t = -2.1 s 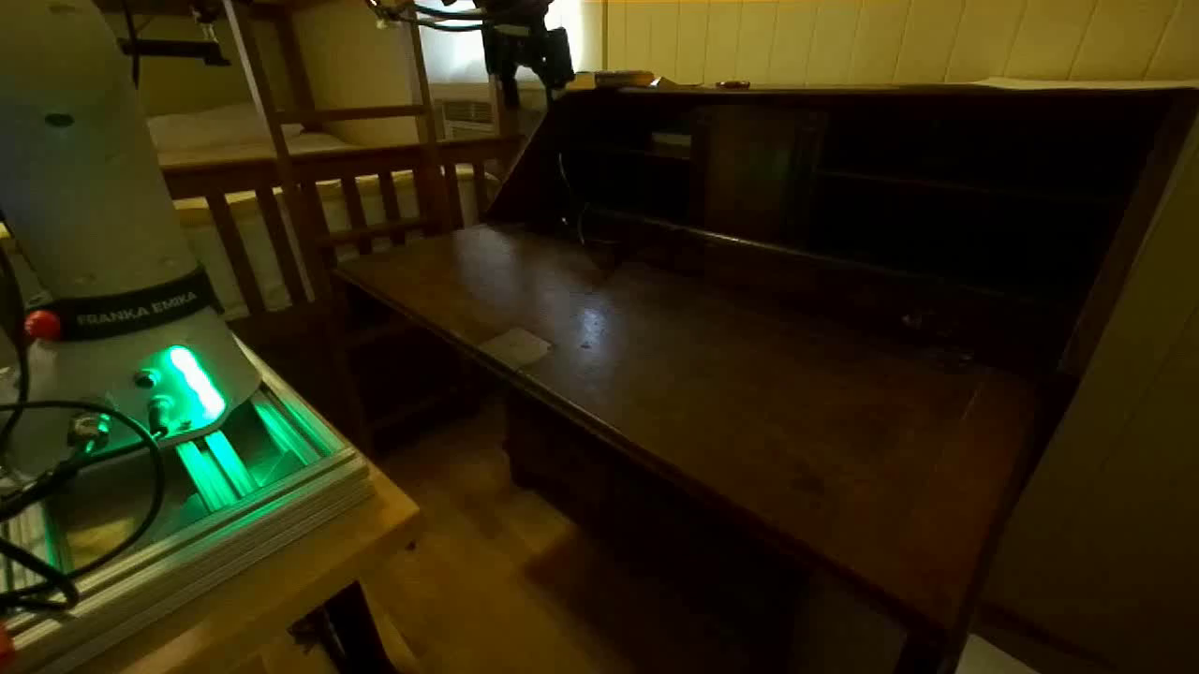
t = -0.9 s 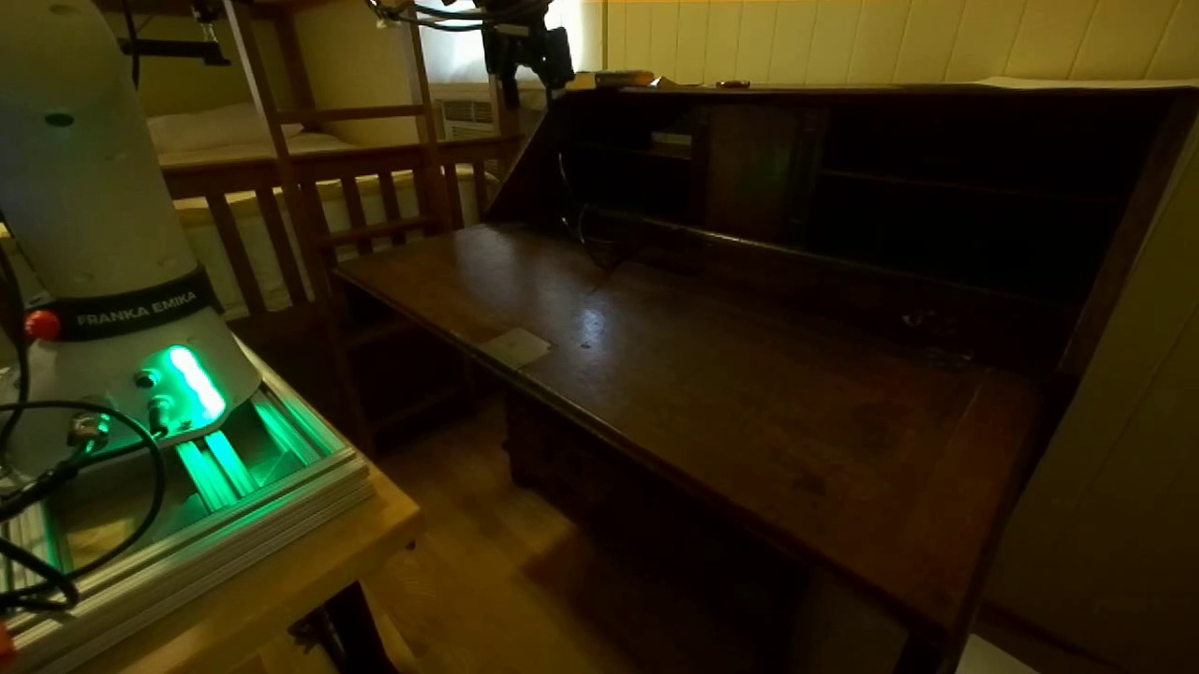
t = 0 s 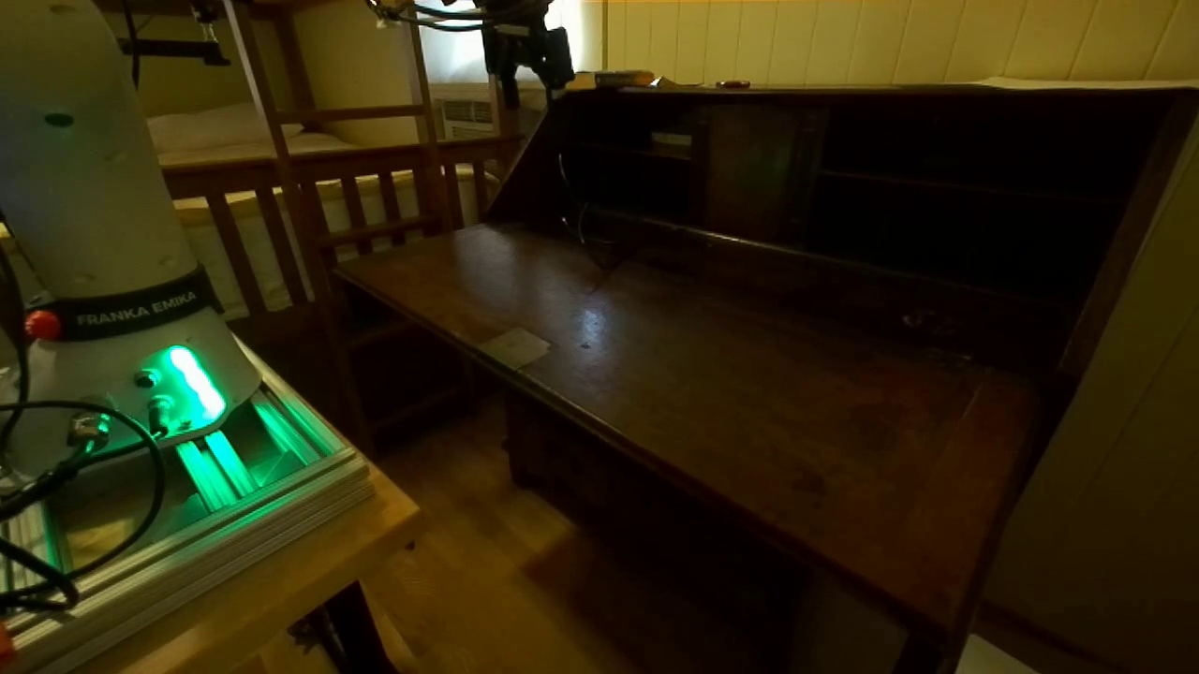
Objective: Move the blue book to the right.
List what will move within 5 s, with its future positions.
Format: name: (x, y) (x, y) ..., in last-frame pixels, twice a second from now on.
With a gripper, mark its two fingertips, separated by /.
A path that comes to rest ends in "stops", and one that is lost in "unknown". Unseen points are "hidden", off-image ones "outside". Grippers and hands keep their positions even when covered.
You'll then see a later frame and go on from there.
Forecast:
gripper: (557, 117)/(517, 109) (557, 117)/(517, 109) (557, 117)/(517, 109) (573, 92)/(544, 76) (618, 15)/outside (611, 8)/outside (610, 36)/(594, 7) (607, 81)/(593, 47) (592, 86)/(576, 53) (602, 94)/(587, 62) (605, 95)/(589, 62)

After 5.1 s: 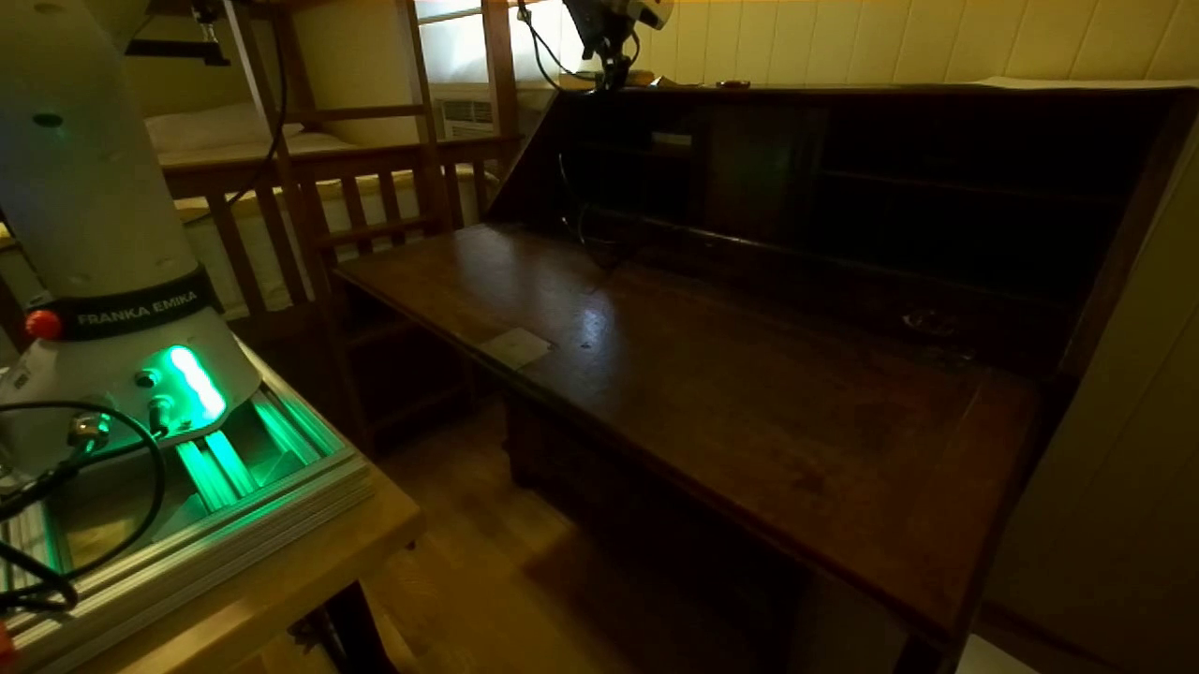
dark blue paperback book: (609, 79) (611, 72) (603, 71) (580, 81) (556, 91) (566, 105) (597, 120) (654, 138) (720, 157) (753, 174) (793, 190)
gripper: (605, 96)/(589, 63) (600, 94)/(592, 76) (594, 33)/(586, 22) outside (531, 52)/(525, 49) (529, 97)/(530, 96) (567, 101)/(570, 100) (602, 126)/(610, 124) (672, 137)/(683, 133) (684, 147)/(692, 143) (743, 176)/(750, 171)

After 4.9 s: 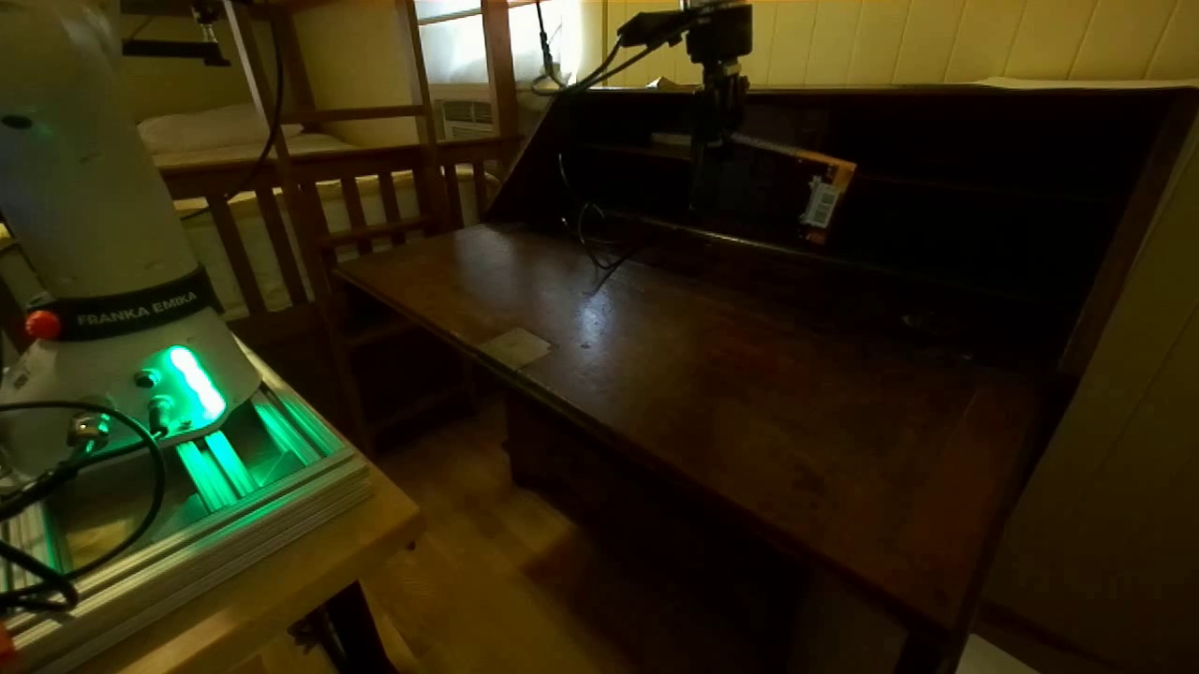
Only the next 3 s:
dark blue paperback book: (774, 187) (842, 198) (854, 196) (835, 221) (819, 245) (804, 269) (792, 286)
gripper: (723, 166)/(731, 161) (788, 178)/(794, 173) (795, 178)/(801, 173) (781, 201)/(786, 197) (771, 211)/(777, 208) (771, 195)/(784, 192) (768, 161)/(790, 163)

